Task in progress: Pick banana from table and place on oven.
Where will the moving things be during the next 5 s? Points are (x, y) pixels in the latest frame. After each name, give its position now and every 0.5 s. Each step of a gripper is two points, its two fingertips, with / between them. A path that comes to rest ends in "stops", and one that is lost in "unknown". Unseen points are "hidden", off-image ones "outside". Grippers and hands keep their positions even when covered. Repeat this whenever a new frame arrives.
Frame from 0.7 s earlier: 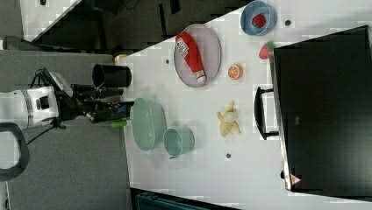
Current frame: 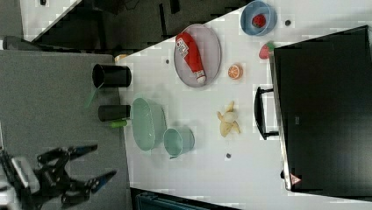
peeled toy banana: (228, 120) (228, 120) (228, 120) (228, 120) (228, 120) (223, 119) (200, 117) (176, 114) (198, 113) (222, 112) (246, 111)
black robot gripper: (98, 147)/(116, 172) (144, 133)/(160, 154) (188, 119)/(203, 138) (204, 117)/(218, 134) (215, 118)/(227, 132) (218, 119)/(229, 130) (194, 116)/(204, 126) (170, 114)/(179, 123) (191, 112)/(201, 123) (214, 111)/(224, 123) (236, 109)/(248, 123)

